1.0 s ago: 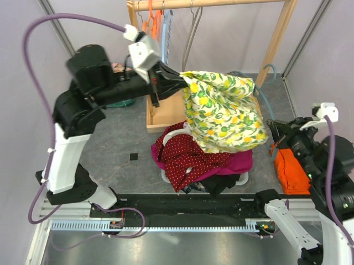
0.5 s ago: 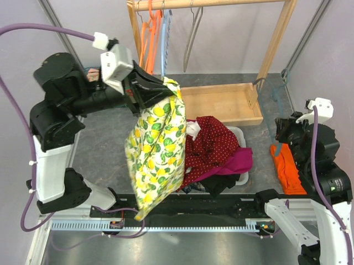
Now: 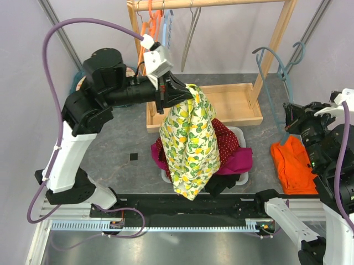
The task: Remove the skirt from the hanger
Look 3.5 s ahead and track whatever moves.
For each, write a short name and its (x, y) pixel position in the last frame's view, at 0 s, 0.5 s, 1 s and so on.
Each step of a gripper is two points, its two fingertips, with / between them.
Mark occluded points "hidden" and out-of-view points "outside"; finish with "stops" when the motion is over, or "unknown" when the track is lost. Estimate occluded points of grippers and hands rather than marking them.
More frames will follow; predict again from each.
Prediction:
lemon-print skirt: (190, 141) (190, 152) (190, 162) (193, 164) (192, 164) stops
teal hanger: (278, 88) (264, 72) (251, 49) (242, 37) (235, 35) stops
robot's left gripper: (197, 94)/(197, 94) (210, 124)/(210, 124) (199, 152)/(199, 152) (198, 138)/(203, 157) (195, 135)/(200, 155) (197, 114)/(207, 136) (188, 98)/(200, 120) (134, 97)/(153, 112)
robot's right gripper: (287, 103)/(288, 103) (274, 91)/(274, 91) (264, 64)/(265, 64) (252, 46)/(252, 47) (246, 43)/(246, 43) (238, 50)/(258, 53) (250, 85)/(273, 87) (252, 108)/(274, 110)

